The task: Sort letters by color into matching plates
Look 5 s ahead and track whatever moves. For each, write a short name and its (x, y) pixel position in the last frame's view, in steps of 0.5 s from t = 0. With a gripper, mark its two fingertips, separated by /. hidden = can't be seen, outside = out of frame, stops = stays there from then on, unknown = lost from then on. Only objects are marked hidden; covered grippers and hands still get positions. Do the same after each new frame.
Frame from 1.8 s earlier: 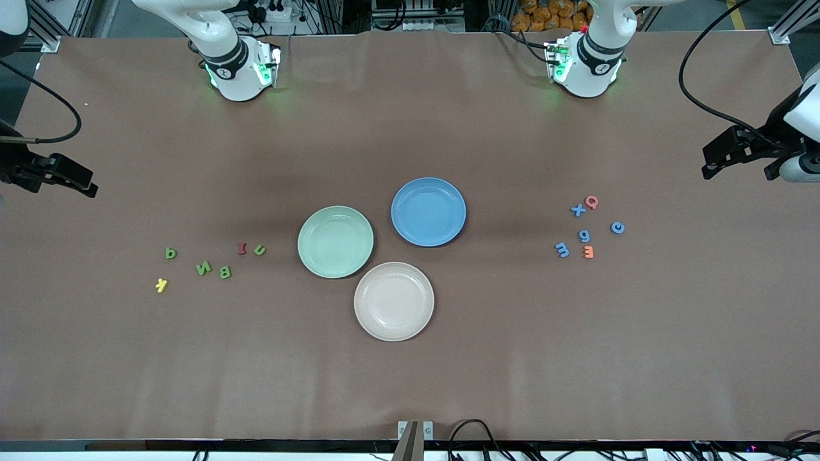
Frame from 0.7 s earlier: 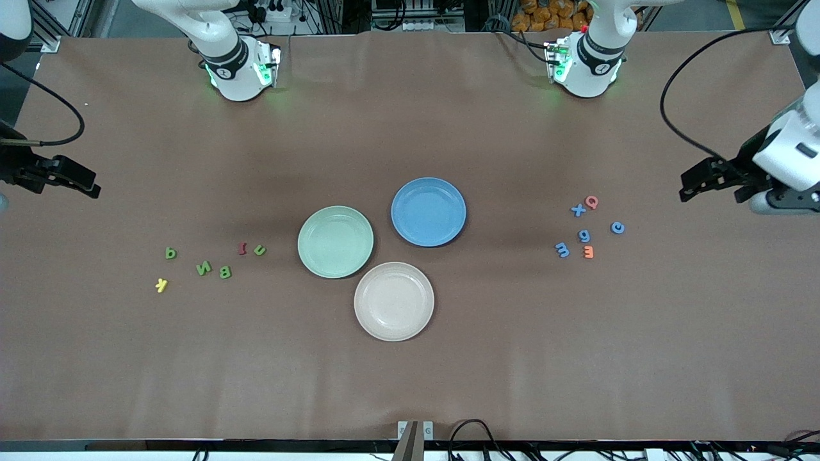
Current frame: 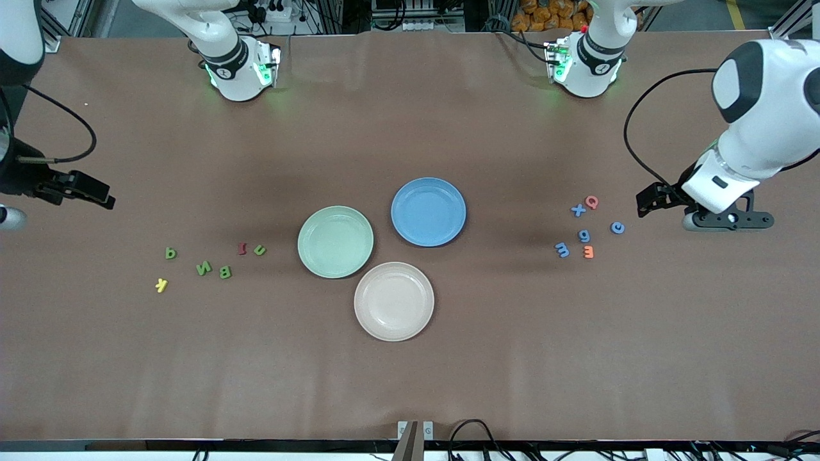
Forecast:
robot's left gripper: (641, 215)/(684, 215) (631, 214)/(672, 217) (623, 216)/(661, 221) (620, 221)/(655, 226) (620, 221)/(653, 224) (612, 223)/(642, 227) (608, 225)/(637, 229) (608, 227)/(634, 231) (607, 227)/(632, 231) (608, 228)/(629, 231) (611, 230)/(624, 232)
robot's right gripper: (65, 201)/(112, 205) (92, 223)/(135, 226) (102, 236)/(144, 230) (122, 243)/(159, 232) (128, 252)/(163, 240) (127, 257)/(161, 244) (135, 262)/(168, 249) (141, 263)/(174, 250) (147, 262)/(179, 250) (150, 260)/(182, 248) (156, 259)/(185, 247)

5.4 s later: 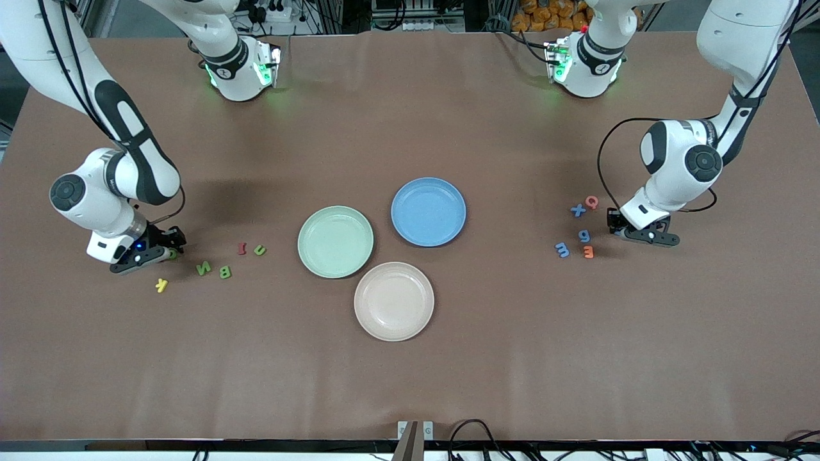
green letter b: (170, 254) (170, 253) (170, 252) hidden hidden hidden hidden hidden hidden (320, 250) (320, 250)
robot's left gripper: (613, 231)/(624, 233) (614, 236)/(627, 238) (589, 239)/(601, 241) (570, 237)/(582, 238) (561, 236)/(573, 238) (545, 232)/(558, 234) (528, 228)/(541, 229) (514, 225)/(527, 225) (501, 223)/(514, 223) (482, 218)/(495, 218) (473, 214)/(485, 214)
robot's right gripper: (162, 258)/(181, 250) (164, 257)/(174, 253) (164, 257)/(174, 253) (168, 251)/(178, 250) (195, 253)/(205, 253) (234, 253)/(243, 254) (271, 244)/(281, 247) (306, 237)/(316, 240) (315, 237)/(332, 243) (284, 241)/(315, 251) (253, 251)/(284, 259)

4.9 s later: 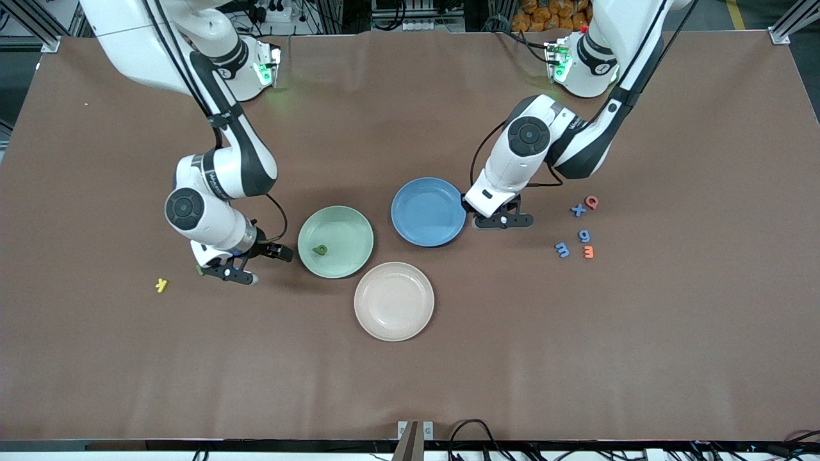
robot's left gripper: (474, 215)/(487, 215) (461, 209)/(474, 208) (445, 204)/(457, 202) (441, 205)/(457, 203) (433, 204)/(466, 200) (440, 211)/(474, 206) (467, 222)/(501, 217) (489, 230)/(523, 225) (504, 239)/(537, 232) (517, 246)/(549, 237) (522, 249)/(553, 239)
robot's right gripper: (257, 250)/(288, 258) (235, 250)/(264, 263) (237, 245)/(259, 267) (241, 248)/(258, 273) (248, 244)/(264, 269) (254, 242)/(270, 266) (257, 245)/(269, 261) (259, 247)/(266, 257) (259, 248)/(264, 255) (259, 242)/(266, 247) (254, 240)/(263, 242)

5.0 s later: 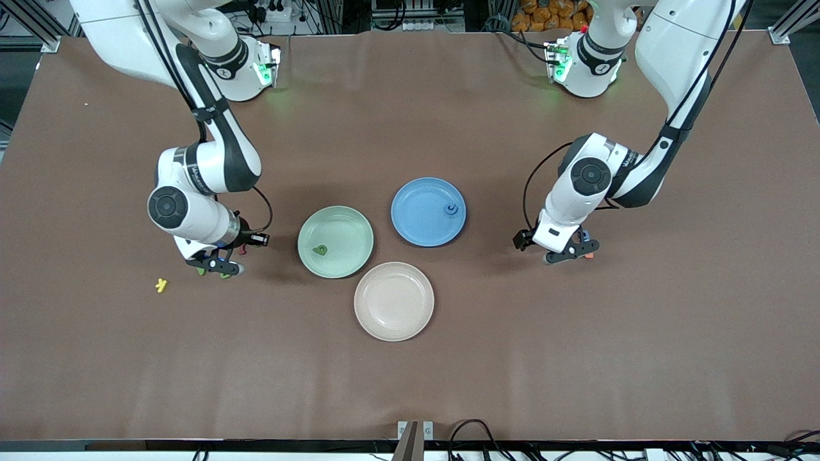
robot's left gripper: (522, 248)/(553, 239) (525, 250)/(555, 240) (529, 251)/(559, 240) (535, 252)/(564, 241) (537, 252)/(566, 240) (545, 253)/(572, 242) (547, 253)/(567, 245) (555, 253)/(564, 250) (556, 253)/(564, 250) (555, 253)/(563, 250) (549, 253)/(557, 250)
robot's right gripper: (254, 240)/(263, 242) (277, 240)/(287, 240) (304, 237)/(313, 236) (323, 234)/(335, 233) (299, 240)/(331, 234) (257, 256)/(291, 249) (223, 269)/(256, 254) (205, 277)/(237, 258) (177, 285)/(207, 262) (175, 287)/(204, 265) (181, 281)/(209, 259)

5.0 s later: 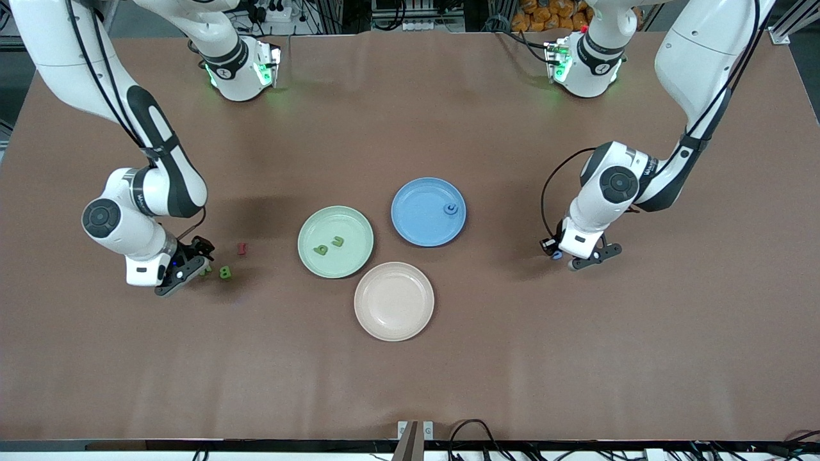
blue letter E: (556, 251) (536, 249) (527, 247) (510, 244) (494, 240) (475, 232) (453, 222) (437, 213) (424, 205) stops
robot's left gripper: (549, 253)/(558, 250) (530, 250)/(538, 247) (520, 249)/(528, 245) (503, 245)/(511, 242) (490, 241)/(499, 238) (469, 235)/(477, 231) (448, 223)/(457, 220) (431, 213)/(439, 209) (422, 206)/(430, 202) (416, 201)/(424, 198) (415, 200)/(424, 197)
robot's right gripper: (181, 281)/(210, 259) (181, 282)/(209, 260) (182, 282)/(210, 260) (183, 282)/(211, 261) (186, 282)/(212, 262) (193, 280)/(209, 267) (196, 279)/(206, 270) (190, 277)/(200, 270) (176, 269)/(187, 263) (194, 268)/(206, 265) (233, 263)/(244, 263)

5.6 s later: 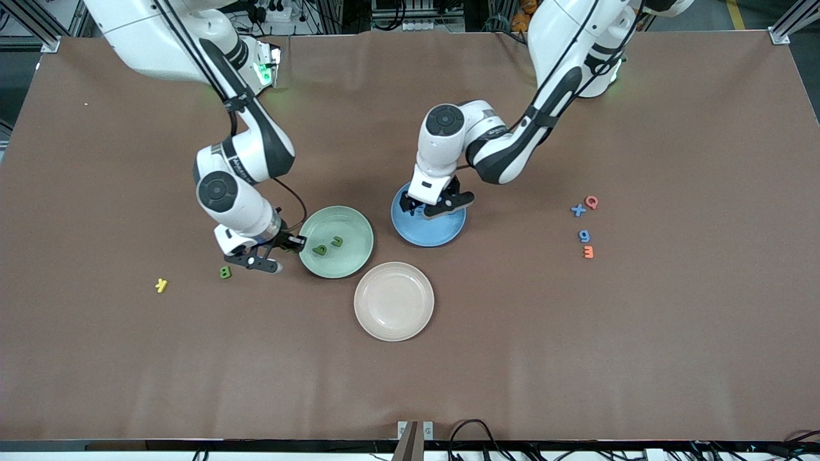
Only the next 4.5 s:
robot's left gripper: (411, 213)/(441, 202) (437, 228)/(469, 217) (458, 236)/(491, 225) (491, 239)/(526, 233) (533, 239)/(569, 236) (565, 241)/(601, 239) (577, 240)/(613, 238) (576, 234)/(610, 232) stops
robot's right gripper: (286, 247)/(297, 250) (315, 236)/(326, 239) (306, 237)/(331, 243) (276, 245)/(310, 243) (249, 259)/(282, 248) (221, 272)/(253, 256) (203, 280)/(233, 261) (200, 282)/(229, 262) (204, 284)/(233, 264) (207, 285)/(233, 266)

